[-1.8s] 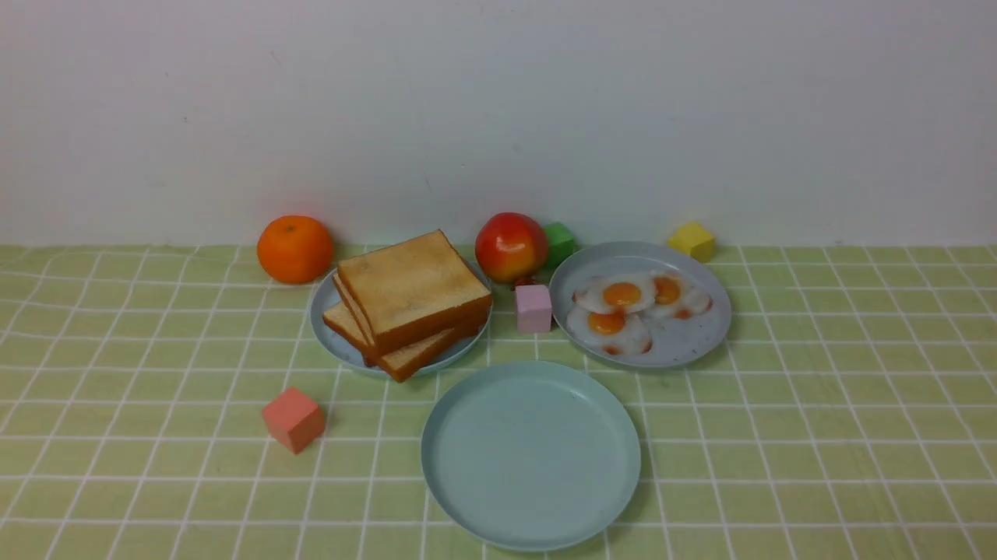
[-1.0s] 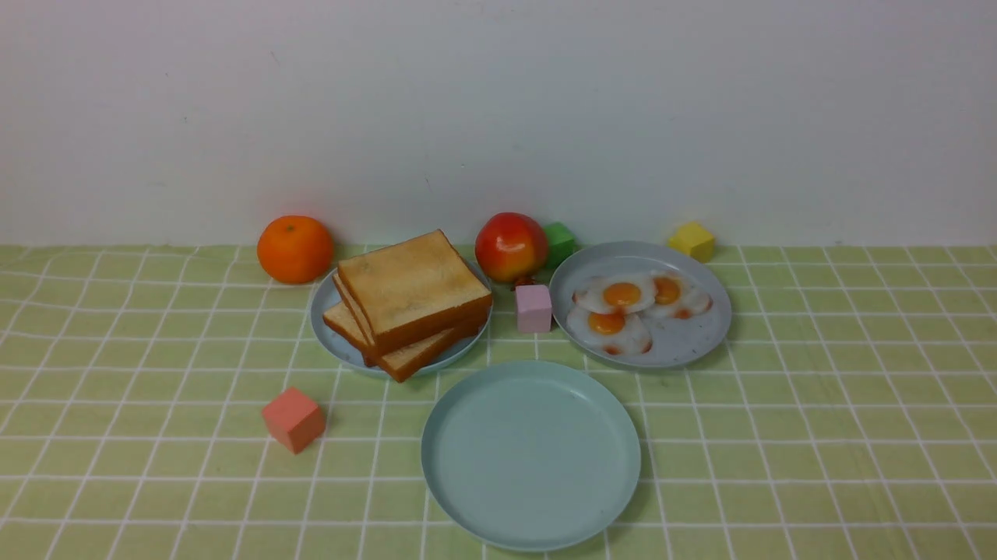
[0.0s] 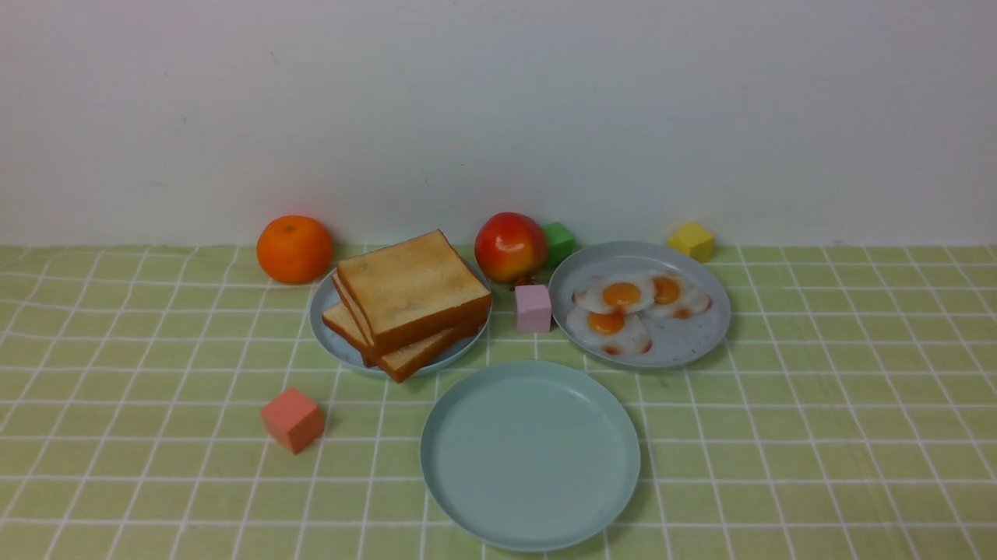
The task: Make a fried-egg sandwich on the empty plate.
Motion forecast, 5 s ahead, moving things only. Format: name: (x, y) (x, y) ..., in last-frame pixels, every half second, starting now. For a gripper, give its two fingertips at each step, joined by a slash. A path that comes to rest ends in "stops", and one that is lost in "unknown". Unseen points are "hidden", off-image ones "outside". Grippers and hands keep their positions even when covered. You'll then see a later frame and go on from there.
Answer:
toast slice: (413, 288) (413, 288) (413, 288) (413, 288) (413, 288) (413, 288) (408, 285) (398, 265) (447, 322) (518, 416) (525, 437)
robot's left gripper: outside (189, 529)/(195, 529) (271, 453)/(276, 455) (408, 338)/(412, 340) (397, 284)/(420, 300) (405, 288)/(441, 316) (406, 292)/(433, 322) (415, 291)/(418, 294) (530, 343)/(534, 347) (568, 441)/(571, 446) (563, 441)/(572, 454)

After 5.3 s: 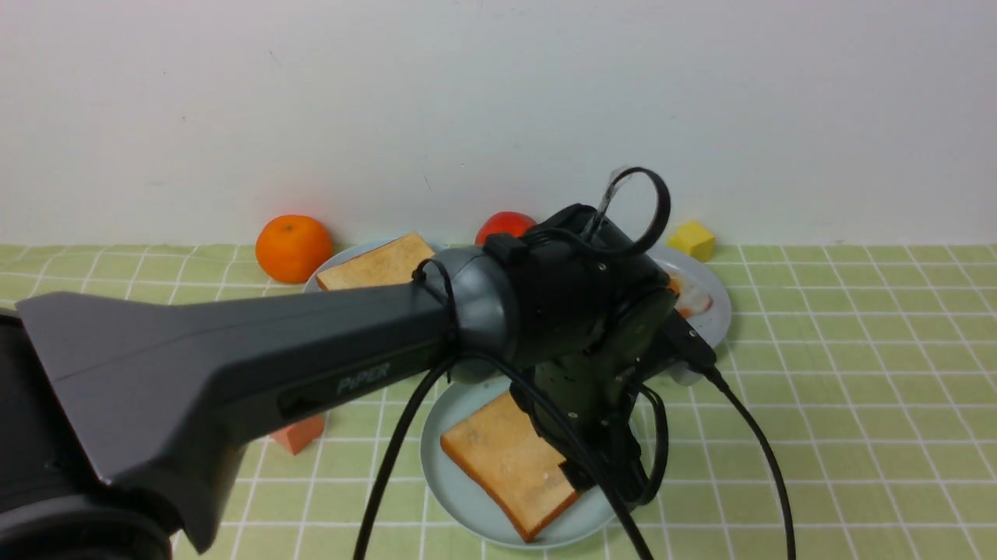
fried egg: hidden hidden (617, 294) (617, 294) (617, 294) (617, 294) (615, 294) (615, 289) (627, 258) (659, 170) hidden
robot's left gripper: (553, 433)/(585, 479) (543, 284)/(546, 286) (326, 435)/(327, 435) (210, 410)/(210, 410) (201, 398)/(201, 398) (200, 396)/(200, 396) (199, 395)/(200, 396) (198, 393)/(199, 394) (198, 393)/(199, 395) (195, 429)/(198, 432) (193, 438)/(196, 442)
robot's right gripper: outside outside (787, 326)/(803, 323) (674, 314)/(684, 294) (645, 314)/(645, 275) (644, 328)/(639, 288) (643, 316)/(640, 280) (641, 313)/(639, 294) (644, 279)/(644, 271) (715, 176)/(718, 168) (663, 330)/(668, 320)

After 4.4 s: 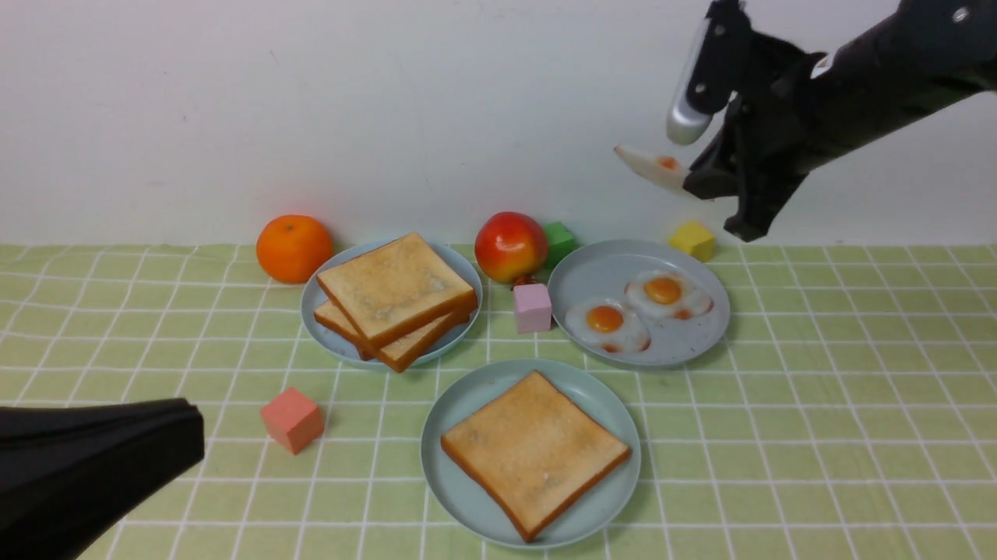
fried egg: (659, 170) hidden hidden hidden hidden hidden hidden (537, 432) stops
robot's left gripper: (196, 427)/(198, 430) (194, 434)/(196, 438) (196, 446)/(200, 451) (197, 453)/(202, 460) (198, 457)/(203, 463) (200, 460)/(207, 469) (219, 512)/(227, 522) (407, 501)/(407, 501) (431, 307)/(431, 307) (385, 293)/(398, 302) (388, 281)/(426, 318)
robot's right gripper: (696, 186)/(698, 178) (687, 270)/(692, 260) (569, 420)/(575, 411) (555, 419)/(560, 411) (552, 433)/(557, 425) (531, 465)/(559, 423) (577, 409)/(627, 356) outside outside outside outside

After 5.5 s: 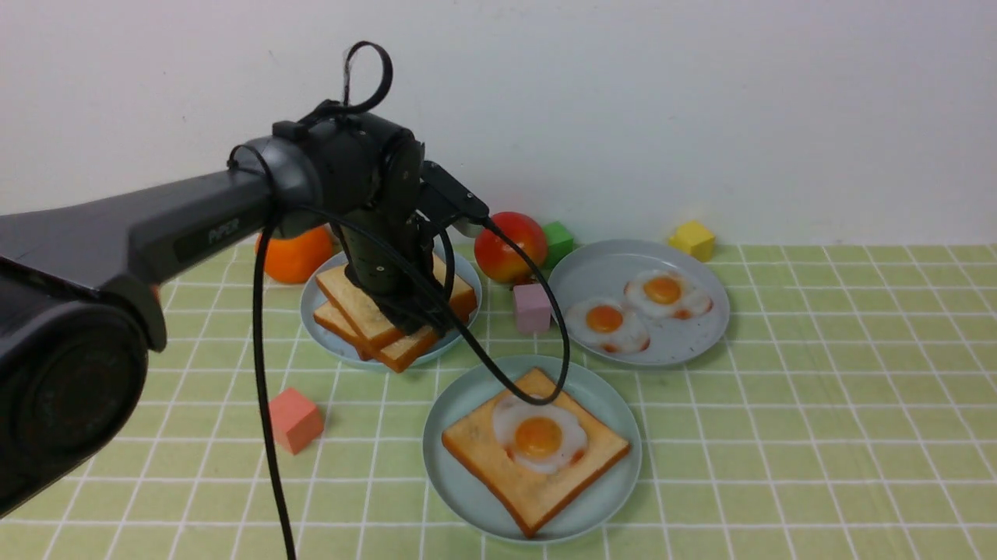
toast slice: (397, 291) (377, 255) (509, 390) (523, 408) (536, 425) (544, 436) stops
robot's left gripper: (393, 307)/(413, 327) (396, 269)/(400, 272) (527, 406)/(531, 411) (554, 459)/(559, 464) (552, 443)/(581, 472) (588, 335)/(607, 348) (299, 354)/(299, 355) (148, 529)/(148, 529) (169, 557)/(169, 557) outside outside

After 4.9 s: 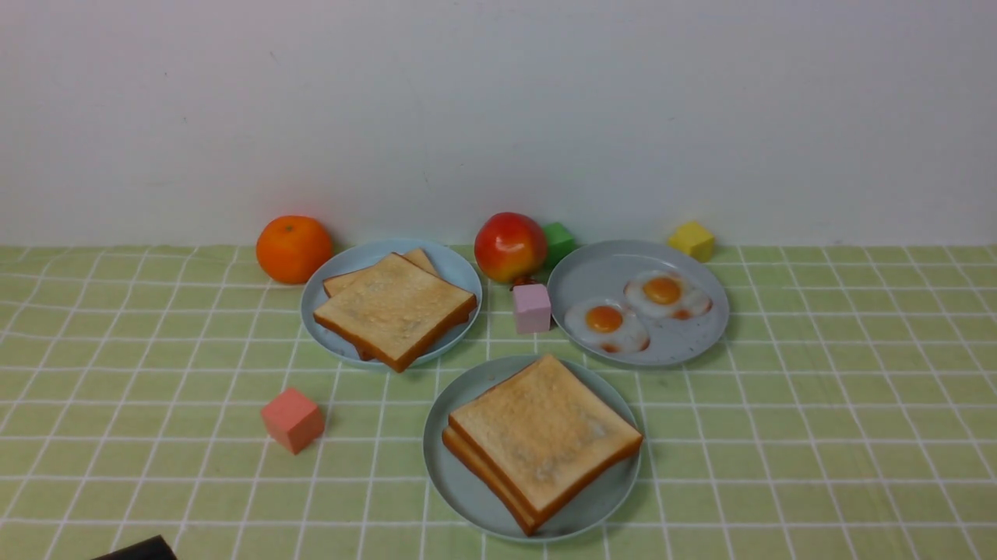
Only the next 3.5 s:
robot's left gripper: outside outside outside (155, 529)/(158, 533) outside outside stops

